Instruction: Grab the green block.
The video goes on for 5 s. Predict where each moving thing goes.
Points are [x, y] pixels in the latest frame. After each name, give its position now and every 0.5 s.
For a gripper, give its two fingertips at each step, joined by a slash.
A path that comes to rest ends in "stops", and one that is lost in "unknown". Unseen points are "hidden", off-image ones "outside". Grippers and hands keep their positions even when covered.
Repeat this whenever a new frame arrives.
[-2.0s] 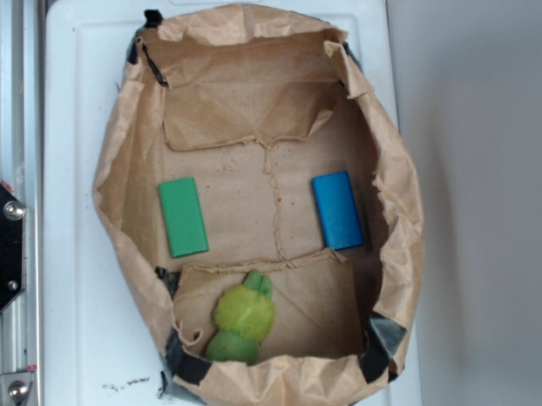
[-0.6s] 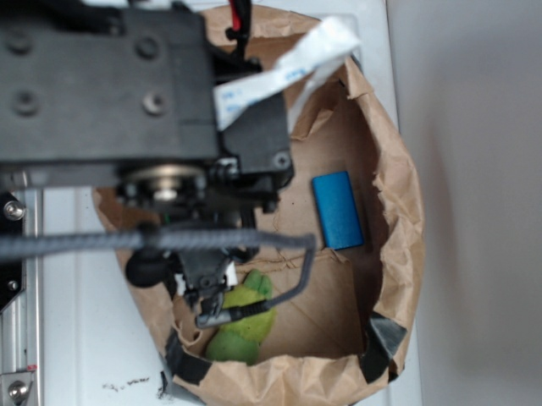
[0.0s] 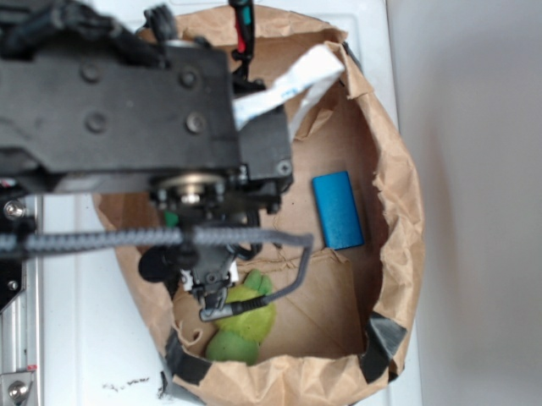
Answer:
gripper: [212, 258]/[210, 148] [233, 244]/[204, 145] [275, 222]/[212, 161] [270, 231]/[204, 176] [265, 240]/[197, 191] [264, 249]/[193, 206] [279, 258]/[207, 220] [272, 258]/[199, 220] [269, 258]/[196, 220] stops

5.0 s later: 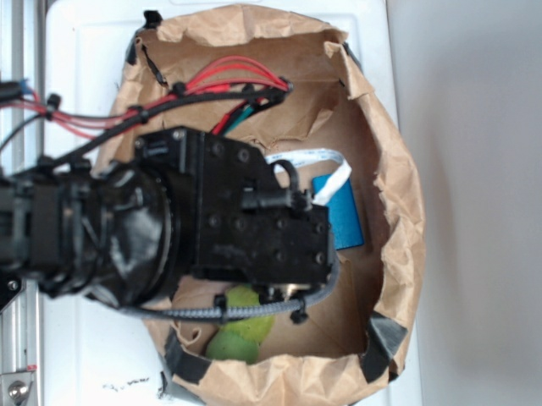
gripper: [266, 257]/[193, 220] [259, 249]/[188, 217] [222, 209]/[164, 200] [220, 211]/[163, 202] [218, 211]/[162, 203] [214, 212]/[158, 205] [200, 217]/[147, 209] [191, 225]/[136, 218] [202, 228]/[149, 224] [213, 228]/[164, 225] [212, 228]/[166, 226]

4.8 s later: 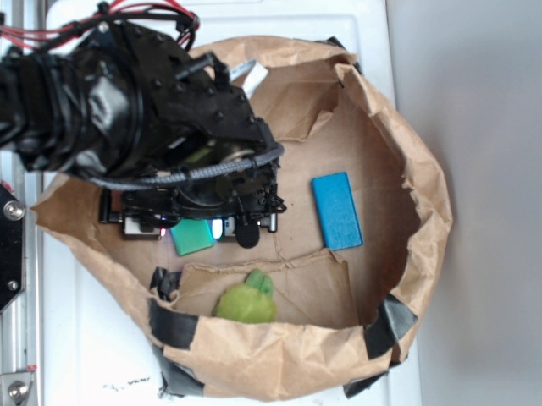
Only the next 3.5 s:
green block: [188, 217] [189, 216] [191, 216] [188, 215] [171, 213] [174, 222] [196, 218] [226, 219]
gripper: [213, 228]/[164, 226] [212, 228]/[167, 226] [211, 228]/[171, 225] [205, 230]/[168, 224] [182, 238]/[148, 217] [181, 247]/[153, 219] [199, 245]/[174, 214] [227, 251]/[200, 218]

